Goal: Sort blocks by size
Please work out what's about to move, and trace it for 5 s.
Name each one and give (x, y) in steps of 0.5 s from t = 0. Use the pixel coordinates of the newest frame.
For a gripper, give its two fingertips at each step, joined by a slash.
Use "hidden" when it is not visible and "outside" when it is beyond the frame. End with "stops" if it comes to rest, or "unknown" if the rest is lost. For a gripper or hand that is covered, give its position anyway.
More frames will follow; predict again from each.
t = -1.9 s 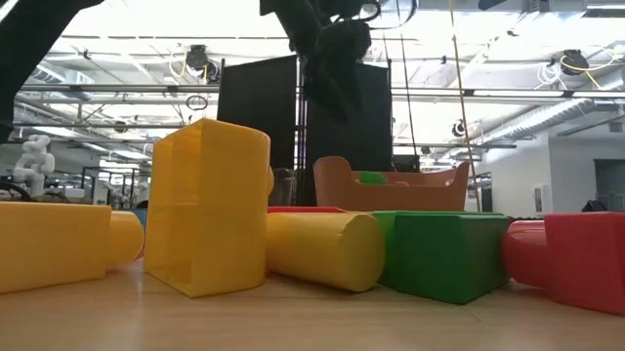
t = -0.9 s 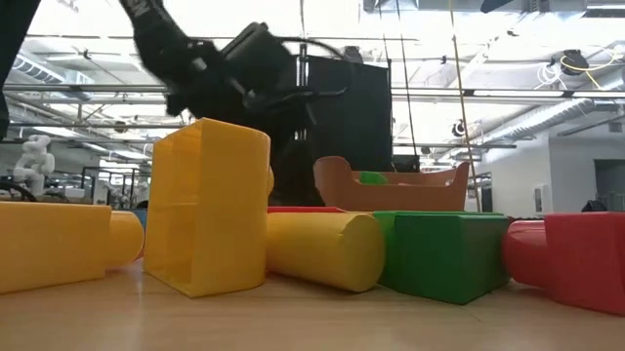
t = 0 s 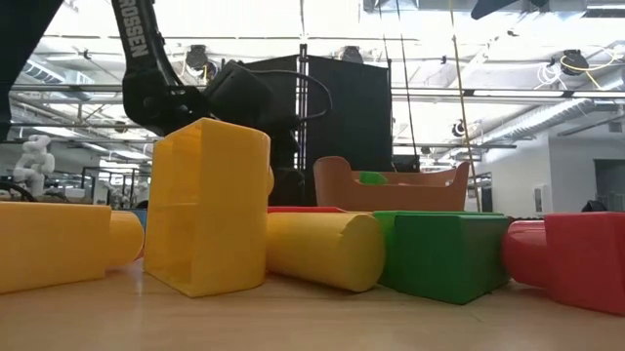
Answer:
robot's left gripper: (303, 218)/(322, 222) (317, 235)/(332, 237) (336, 202)/(344, 199) (287, 94)/(297, 92) (240, 135)/(255, 138) (265, 137)/(283, 124) (237, 186)/(260, 182) (235, 221)/(260, 222) (235, 233)/(247, 231) (259, 181)/(269, 174) (237, 117)/(247, 115)

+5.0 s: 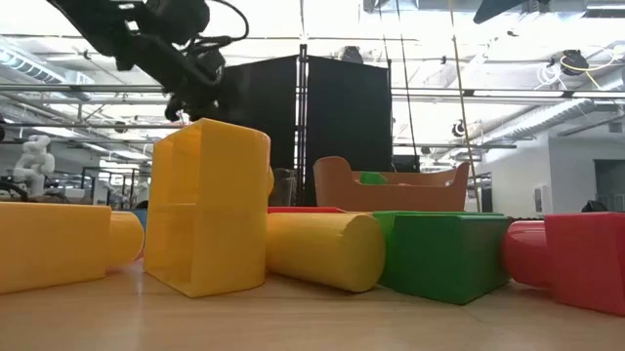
robot's left gripper: (237, 117)/(247, 115) (223, 134)/(245, 135) (266, 135)/(280, 129) (265, 196)/(281, 199) (248, 237)/(265, 241) (265, 216)/(274, 214) (258, 124)/(267, 123) (230, 141)/(250, 141) (250, 128)/(260, 114) (208, 186)/(222, 180) (205, 188)/(221, 182)

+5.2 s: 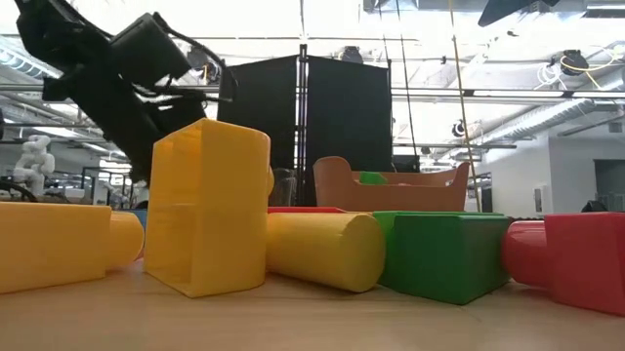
robot's left gripper: (202, 198)/(218, 195) (202, 236)/(221, 238) (212, 232)/(220, 232) (254, 135)/(263, 131) (215, 145)/(227, 147) (241, 140)/(255, 126) (176, 161)/(200, 146) (133, 212)/(164, 204) (136, 233)/(168, 227) (148, 233)/(162, 229) (186, 186)/(199, 181)
robot's right gripper: (480, 26)/(480, 26) (480, 26)/(480, 26) (482, 28)/(482, 28) (482, 28)/(482, 28) (483, 40)/(483, 40) stops

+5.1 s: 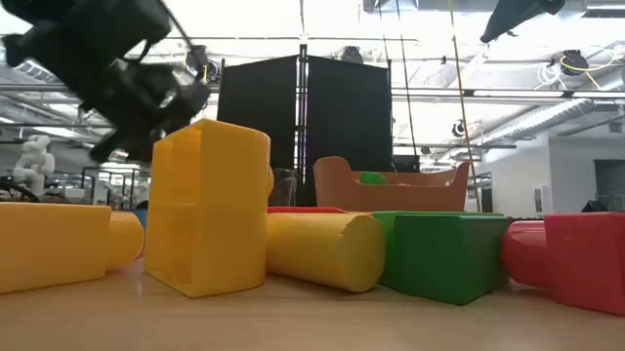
robot's left gripper: (195, 166)/(207, 160) (212, 103)/(222, 101) (218, 140)/(229, 140) (263, 81)/(270, 66) (247, 140)/(241, 131) (233, 208)/(201, 213) (242, 219)/(209, 226) (262, 217)/(238, 222) (260, 234)/(244, 237) (260, 219)/(255, 220) (261, 127)/(266, 126)

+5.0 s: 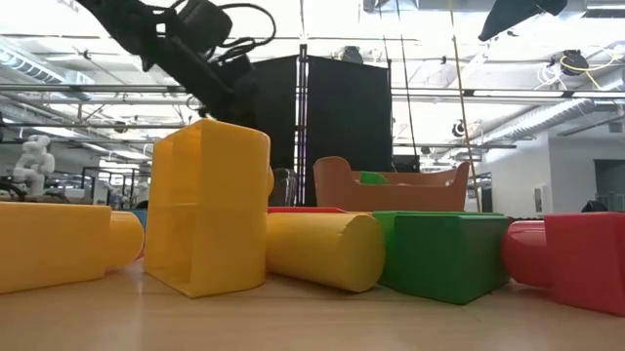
robot's left gripper: (261, 127)/(266, 126) (237, 145)/(247, 148) (270, 107)/(278, 96) (238, 137)/(243, 116) (238, 177)/(252, 163) (224, 214)/(234, 208) (258, 194)/(261, 192) (261, 99)/(264, 100) (231, 140)/(237, 143) (256, 130)/(258, 127) (237, 150)/(225, 137)

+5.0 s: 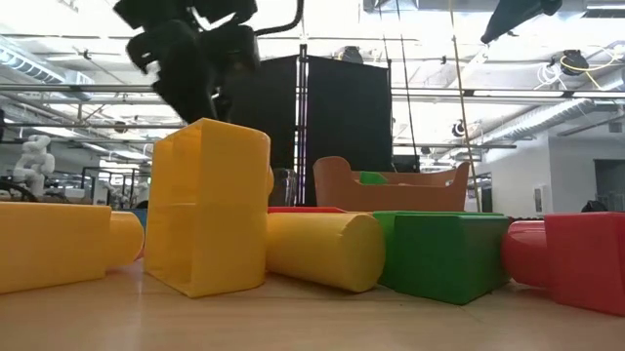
robot's left gripper: (237, 150)/(225, 137) (198, 198)/(189, 197) (199, 215)/(188, 217) (213, 229)/(205, 234) (245, 215)/(243, 214) (236, 235)/(231, 237) (250, 225)/(249, 225) (293, 160)/(300, 159) (256, 131)/(266, 131) (248, 142)/(265, 143) (258, 142)/(248, 119)

